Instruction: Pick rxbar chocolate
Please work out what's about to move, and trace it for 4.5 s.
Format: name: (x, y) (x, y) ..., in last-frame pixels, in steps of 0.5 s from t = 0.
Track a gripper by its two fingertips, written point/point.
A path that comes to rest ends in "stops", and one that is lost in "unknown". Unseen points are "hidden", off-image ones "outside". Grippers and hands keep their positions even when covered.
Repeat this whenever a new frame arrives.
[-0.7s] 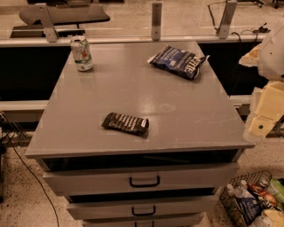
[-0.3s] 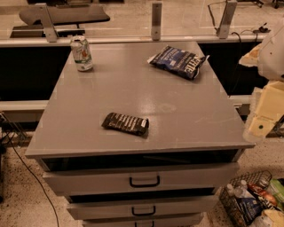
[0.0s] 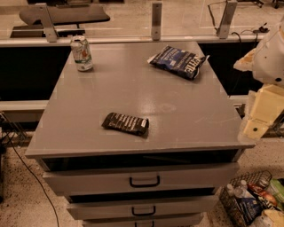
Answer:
robot gripper: (245, 141)/(235, 66) (200, 153)/(196, 87) (171, 157)/(172, 94) (150, 157)/(155, 95) (135, 154)/(143, 94) (126, 150)/(136, 94) (121, 145)/(131, 98) (121, 138)/(126, 106) (121, 133)/(125, 111) (125, 127)/(127, 111)

